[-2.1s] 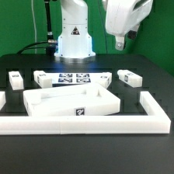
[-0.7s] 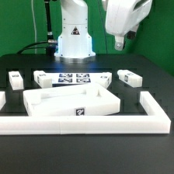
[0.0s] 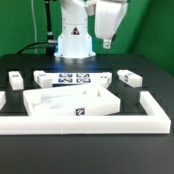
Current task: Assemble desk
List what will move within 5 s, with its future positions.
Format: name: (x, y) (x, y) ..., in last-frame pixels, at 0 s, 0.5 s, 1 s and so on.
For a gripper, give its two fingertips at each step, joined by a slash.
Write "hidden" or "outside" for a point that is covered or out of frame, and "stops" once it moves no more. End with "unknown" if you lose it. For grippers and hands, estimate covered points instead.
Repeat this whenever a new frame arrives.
white square tabletop: (70, 101) (70, 101) (70, 101) (70, 101) (70, 101) (70, 101) (70, 101) (73, 103) (88, 106) (98, 107) (104, 107)
gripper: (108, 46)/(111, 41) (86, 52)/(85, 52) (64, 60)/(63, 60) (63, 69)/(56, 63) (59, 92)/(52, 84) (57, 96)/(53, 90) (55, 93)/(54, 92) (56, 94)/(56, 93) (77, 98)/(77, 97) (92, 98)/(91, 96) (93, 97)/(93, 95)

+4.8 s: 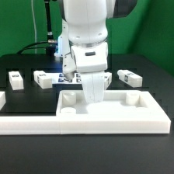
gripper: (94, 97)/(93, 95) (94, 103)/(92, 90) (94, 104)/(92, 89) (106, 86)/(107, 73) (120, 79)/(128, 67) (130, 75)/(146, 66) (139, 74)/(157, 67) (133, 77)/(150, 71) (129, 75)/(146, 70) (127, 78)/(144, 72) (128, 81)/(145, 77)

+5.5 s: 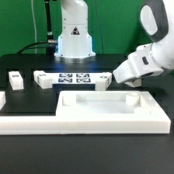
white table leg: (128, 79) (130, 71) (130, 60) (127, 52) (125, 36) (129, 37) (125, 36) (135, 46) (144, 56) (149, 66) (146, 78)
gripper: (133, 80)/(140, 78) (133, 80)/(141, 78) (132, 55)/(140, 53) (132, 52)/(141, 50) (123, 25)/(133, 23) (128, 24)/(138, 23) (119, 13)/(131, 13) (121, 23)/(134, 22) (124, 26)/(138, 25) (140, 43)/(153, 41) (139, 56)/(152, 54)

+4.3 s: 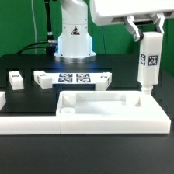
white table leg: (150, 61) (147, 73) (144, 79) (144, 83) (145, 85) (145, 86) (145, 86) (145, 86) (149, 86) (153, 85) (153, 85)
gripper: (141, 38)/(154, 36) (139, 50)/(152, 48) (136, 57)/(149, 56) (136, 59)/(149, 57) (139, 64)/(152, 62) (135, 64)/(155, 62) (130, 65)/(160, 61) (129, 63)/(159, 59) (141, 61)/(169, 53) (141, 63)/(169, 53) (135, 62)/(164, 53)

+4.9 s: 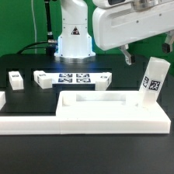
white table leg: (153, 85) (153, 85) (153, 85) (153, 85) (151, 85) (150, 86) (147, 85) (144, 85) (144, 85) (145, 85) (146, 86)
gripper: (135, 62)/(164, 53) (140, 57)/(171, 49) (146, 70)/outside (142, 75)/(172, 67) (147, 73)/(164, 69) (146, 73)/(163, 69) (137, 73)/(154, 70) (140, 75)/(154, 75) (144, 77)/(152, 78) (137, 71)/(163, 70) (131, 72)/(163, 66)

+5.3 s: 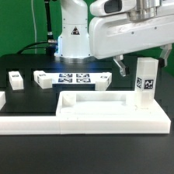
white table leg: (146, 86) (144, 86) (143, 86) (146, 86) (141, 87) (142, 87) (142, 87) (141, 87) (143, 87) stops
gripper: (129, 74)/(159, 67) (136, 72)/(151, 70) (140, 71)/(152, 72) (150, 70)/(157, 73) (142, 70)/(169, 71) (125, 73)/(157, 68) (124, 76)/(154, 70) (134, 73)/(148, 72) (144, 72)/(156, 73) (151, 72)/(156, 74) (135, 71)/(160, 70)

